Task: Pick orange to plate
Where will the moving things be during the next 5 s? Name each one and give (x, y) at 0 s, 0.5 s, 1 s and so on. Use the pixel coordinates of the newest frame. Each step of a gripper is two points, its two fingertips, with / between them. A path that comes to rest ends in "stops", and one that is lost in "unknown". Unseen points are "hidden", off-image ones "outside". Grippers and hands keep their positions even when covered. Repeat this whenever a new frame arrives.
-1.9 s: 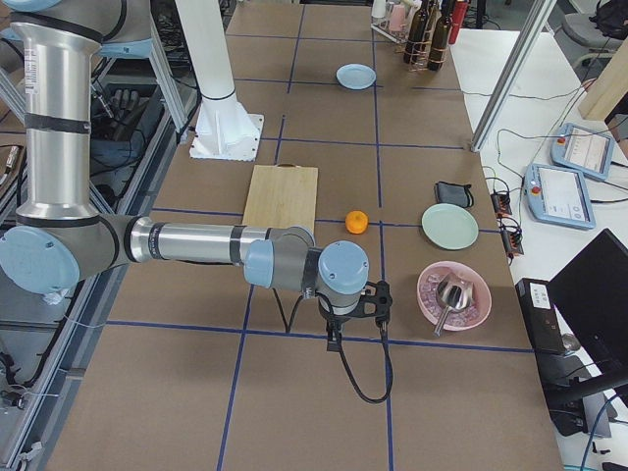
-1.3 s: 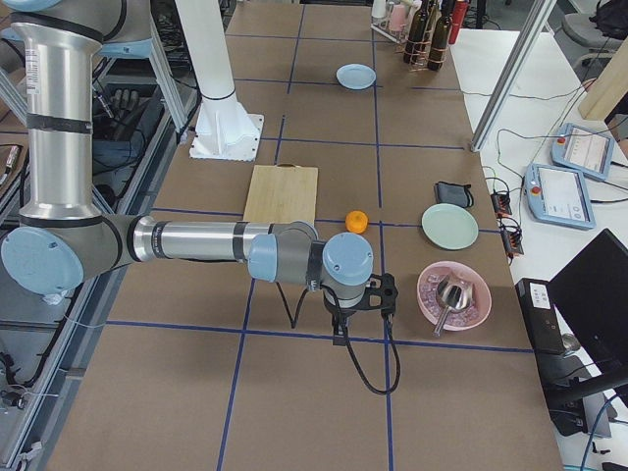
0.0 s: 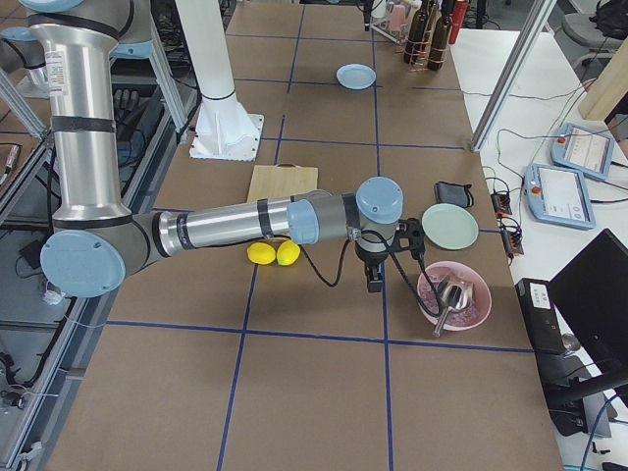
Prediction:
light blue plate: (356, 77) (356, 77) (356, 77) (356, 77) (356, 77) (356, 77) (360, 80) (368, 88) (373, 97) (365, 116) (358, 134)
robot's left gripper: (366, 23)/(364, 31) (358, 45)/(359, 55) (353, 57)/(355, 66) (351, 61)/(352, 70) (351, 63)/(352, 70) (351, 67)/(352, 68) (352, 64)/(352, 64) (367, 59)/(367, 59) (361, 88)/(361, 89) (349, 115)/(350, 115) (343, 125)/(344, 126)
robot's right gripper: (367, 253)/(371, 286) (372, 244)/(375, 276) (373, 241)/(375, 273) (373, 241)/(375, 272) (373, 241)/(375, 273) (373, 241)/(375, 272) (373, 240)/(375, 272) (374, 234)/(376, 265) (381, 212)/(380, 240) (384, 194)/(383, 221) (383, 190)/(382, 215)

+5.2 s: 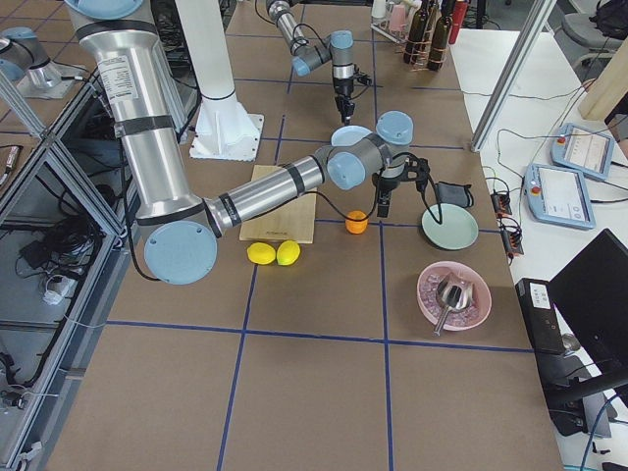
orange: (356, 222) (356, 222) (356, 222) (356, 222) (356, 222) (357, 220) (361, 201) (366, 181) (366, 163) (362, 147) (358, 134)
robot's left gripper: (342, 125)/(344, 126) (349, 107)/(357, 112) (355, 94)/(363, 98) (357, 89)/(366, 93) (355, 87)/(364, 90) (355, 87)/(363, 90) (355, 83)/(364, 86) (361, 61)/(366, 67) (364, 39)/(364, 48) (360, 32)/(356, 42) (363, 18)/(357, 30)
robot's right gripper: (383, 190)/(381, 215) (377, 192)/(375, 215) (362, 201)/(363, 220) (356, 208)/(357, 228) (353, 212)/(354, 231) (354, 213)/(355, 231) (360, 206)/(361, 221) (367, 172)/(369, 188) (359, 146)/(361, 161) (357, 130)/(359, 143) (356, 130)/(359, 141)

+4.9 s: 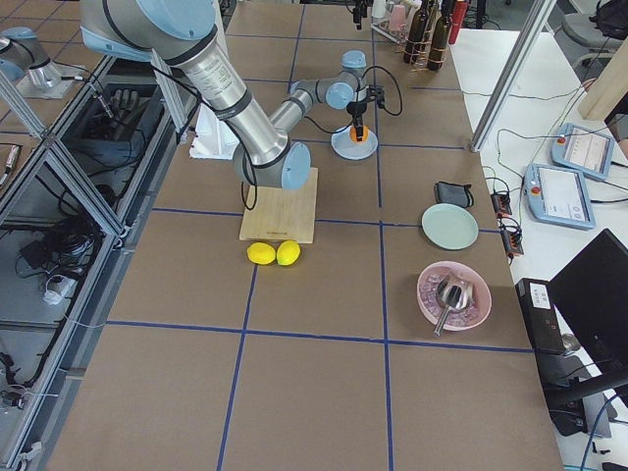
robot's left gripper: (362, 20)/(357, 31) (363, 14)/(358, 25) (364, 10)/(360, 21) (365, 1)/(361, 12) outside/(353, 0) outside/(345, 1) stops
robot's right gripper: (357, 129)/(359, 141) (354, 132)/(357, 144) (357, 122)/(360, 137) (364, 123)/(368, 140) (370, 161)/(379, 181) (368, 213)/(379, 239) (366, 275)/(377, 307) (359, 314)/(367, 350) (356, 316)/(360, 353) (354, 310)/(357, 347) (354, 310)/(357, 346)

